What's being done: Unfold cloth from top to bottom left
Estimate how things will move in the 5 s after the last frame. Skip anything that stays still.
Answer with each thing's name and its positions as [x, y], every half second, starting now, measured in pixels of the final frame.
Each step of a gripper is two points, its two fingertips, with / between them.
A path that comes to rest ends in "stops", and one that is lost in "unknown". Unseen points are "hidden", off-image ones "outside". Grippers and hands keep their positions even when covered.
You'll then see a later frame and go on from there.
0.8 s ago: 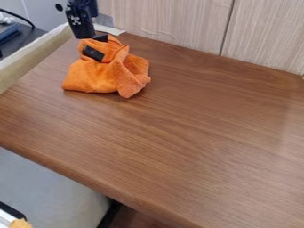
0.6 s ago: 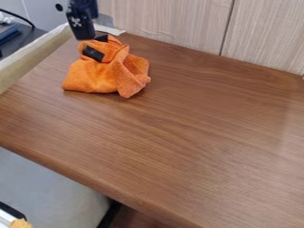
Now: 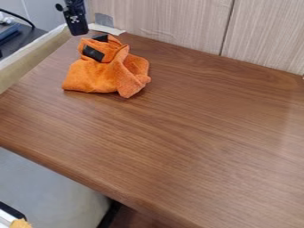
orange cloth: [108, 69] [108, 69] [108, 69] [108, 69] [109, 69] [109, 60] [110, 68] [111, 75] [109, 82] [106, 89] [104, 93]
black gripper: [80, 35]/[84, 27] [85, 50]/[90, 36] [92, 62]/[98, 46] [92, 58]/[96, 48] [95, 53]/[97, 48] [94, 34]/[96, 29] [82, 62]/[85, 57] [71, 91]/[75, 86] [64, 113]/[68, 108] [58, 134]/[63, 129] [58, 141]/[65, 126]

